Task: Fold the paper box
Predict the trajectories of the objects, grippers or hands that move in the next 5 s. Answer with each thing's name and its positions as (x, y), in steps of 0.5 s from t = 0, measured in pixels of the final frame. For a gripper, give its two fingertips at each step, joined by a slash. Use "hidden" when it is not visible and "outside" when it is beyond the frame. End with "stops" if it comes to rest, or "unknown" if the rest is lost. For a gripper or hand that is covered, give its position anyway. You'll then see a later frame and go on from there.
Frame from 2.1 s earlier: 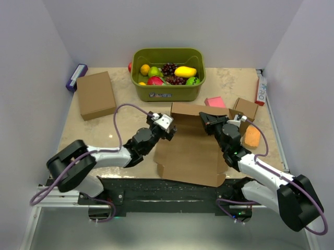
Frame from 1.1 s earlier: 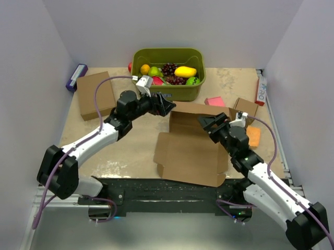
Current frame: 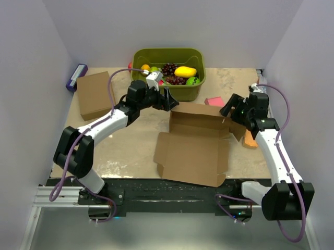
unfolded brown cardboard box: (194, 143) (190, 143) (186, 144) (181, 146) (176, 143) (172, 137) (167, 133) stops
robot's left gripper: (167, 99)/(178, 103) (161, 103)/(173, 107) (147, 99)/(160, 102) (144, 100)/(157, 102) (138, 96)/(151, 98) (135, 95)/(148, 96) (134, 94)/(147, 96) (134, 95)/(147, 97) (136, 98)/(148, 100) (138, 100)/(148, 101) (140, 100)/(148, 100)
robot's right gripper: (221, 110)/(235, 117) (214, 114)/(223, 120) (211, 112)/(216, 118) (202, 113)/(205, 117) (195, 109)/(196, 111) (191, 103)/(191, 103) (188, 100)/(188, 103) (198, 98)/(203, 106) (192, 121)/(202, 125) (194, 119)/(203, 122) (194, 120)/(200, 121)

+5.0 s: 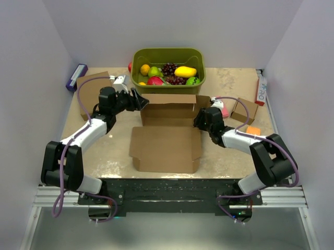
unfolded brown cardboard box: (167, 132) (168, 131) (168, 131) (168, 131) (169, 130) (170, 129) stops
robot's left gripper: (140, 100)/(148, 100) (140, 99)/(147, 100) (141, 99)/(147, 100) (141, 99)/(148, 100) (141, 99)/(148, 100) (141, 99)/(148, 100) (141, 99)/(148, 100) (141, 99)/(148, 100) (141, 99)/(147, 100) (141, 99)/(147, 100) (133, 94)/(145, 96)
robot's right gripper: (194, 120)/(201, 122) (190, 118)/(194, 118) (191, 118)/(196, 119) (191, 116)/(200, 117) (194, 115)/(195, 115) (204, 114)/(205, 114) (203, 113)/(204, 113) (194, 110)/(194, 110) (190, 110)/(191, 110) (192, 111)/(202, 112) (207, 109)/(219, 111)

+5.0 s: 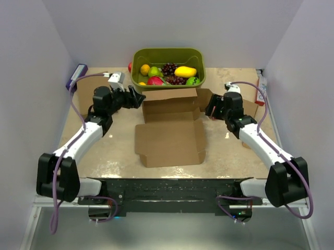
robot's left gripper: (133, 94)/(145, 96) (161, 103)/(174, 111) (192, 132)/(201, 139) (202, 137)/(208, 143) (199, 142)/(203, 145) (199, 143)/(202, 145) (199, 143)/(202, 145) (193, 143)/(198, 148) (183, 136)/(192, 146) (132, 89)/(147, 92) (134, 98)/(146, 99)
robot's right gripper: (207, 109)/(219, 111) (209, 106)/(218, 107) (210, 100)/(215, 101) (210, 102)/(213, 102) (212, 104)/(212, 104) (208, 108)/(209, 108) (200, 112)/(201, 112) (191, 110)/(203, 111) (214, 86)/(230, 91) (213, 108)/(226, 112) (208, 110)/(220, 114)

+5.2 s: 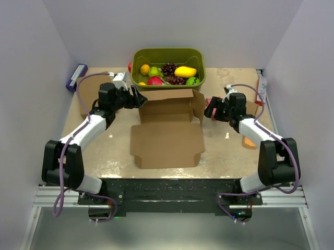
unfolded brown cardboard box: (168, 128) (168, 128) (169, 127) (169, 127) (168, 126) (168, 125) (168, 124) (168, 124) (167, 123) (166, 130) (165, 137)
robot's left gripper: (137, 98)/(146, 99) (139, 98)/(147, 98) (140, 98)/(147, 99) (140, 98)/(146, 99) (139, 97)/(145, 98) (138, 97)/(144, 98) (138, 97)/(144, 98) (140, 97)/(145, 98) (139, 97)/(147, 98) (138, 88)/(152, 98) (149, 101)/(160, 116)
robot's right gripper: (203, 112)/(215, 115) (193, 116)/(204, 116) (192, 113)/(202, 111) (188, 111)/(197, 107) (185, 107)/(192, 104) (187, 104)/(191, 103) (188, 102)/(191, 102) (190, 101)/(192, 101) (191, 101)/(193, 101) (189, 107)/(190, 107) (184, 110)/(185, 110)

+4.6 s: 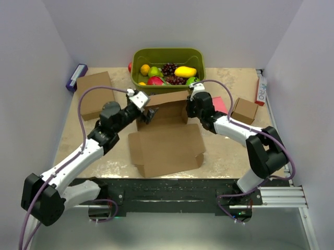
unfolded brown cardboard box: (166, 134) (165, 138) (166, 139) (166, 137) (168, 136) (168, 136) (168, 136) (168, 135) (169, 135) (169, 135) (174, 137)
robot's left gripper: (145, 94)/(157, 107) (148, 101)/(159, 116) (150, 108)/(153, 112) (151, 108)/(152, 110) (151, 109)/(152, 111) (151, 109)/(152, 111) (153, 109)/(154, 110) (153, 109)/(154, 110) (154, 108)/(155, 110) (155, 108)/(156, 109) (157, 111)/(158, 113)
robot's right gripper: (186, 108)/(188, 108) (183, 111)/(184, 110) (183, 110)/(184, 110) (182, 109)/(184, 109) (178, 108)/(183, 107) (177, 109)/(181, 108) (181, 107)/(182, 107) (182, 107)/(183, 107) (183, 107)/(184, 107) (185, 107)/(185, 107) (187, 111)/(194, 112)

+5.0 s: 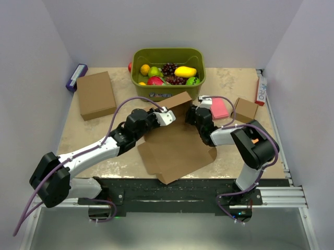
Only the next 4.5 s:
unfolded brown cardboard box: (174, 137) (174, 137) (174, 137) (174, 137) (173, 133) (172, 127) (174, 126) stops
robot's left gripper: (157, 111)/(158, 113) (157, 111)/(158, 113) (157, 111)/(158, 113) (157, 111)/(158, 113) (157, 111)/(158, 112) (155, 113)/(155, 113) (149, 106)/(158, 119) (150, 104)/(160, 119) (168, 94)/(176, 110) (172, 91)/(175, 97)
robot's right gripper: (187, 112)/(195, 113) (186, 107)/(197, 106) (186, 107)/(192, 106) (187, 106)/(188, 106) (189, 107)/(190, 107) (204, 106)/(205, 106) (195, 106)/(204, 107) (194, 106)/(207, 107) (212, 104)/(228, 108) (213, 107)/(229, 110)

